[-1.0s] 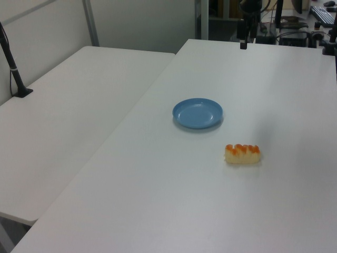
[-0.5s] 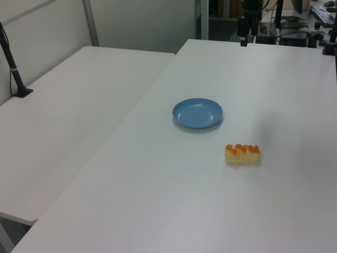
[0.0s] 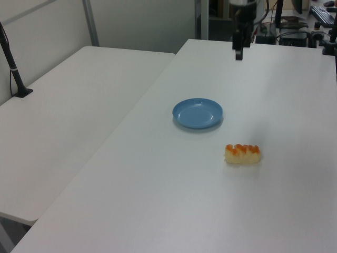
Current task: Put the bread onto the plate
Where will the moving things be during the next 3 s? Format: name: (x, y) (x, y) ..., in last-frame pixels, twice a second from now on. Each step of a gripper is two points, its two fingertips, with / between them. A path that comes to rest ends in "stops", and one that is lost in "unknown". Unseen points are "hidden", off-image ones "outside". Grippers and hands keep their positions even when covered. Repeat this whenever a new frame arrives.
bread roll: (242, 154) (242, 154) (242, 154) (241, 151) (225, 114) (206, 104) (199, 111)
robot gripper: (239, 59)/(246, 47) (239, 130)/(237, 122) (237, 156)/(233, 150) (236, 152)/(232, 148) (220, 111)/(218, 107) (201, 101)/(199, 96) (193, 105)/(191, 100)

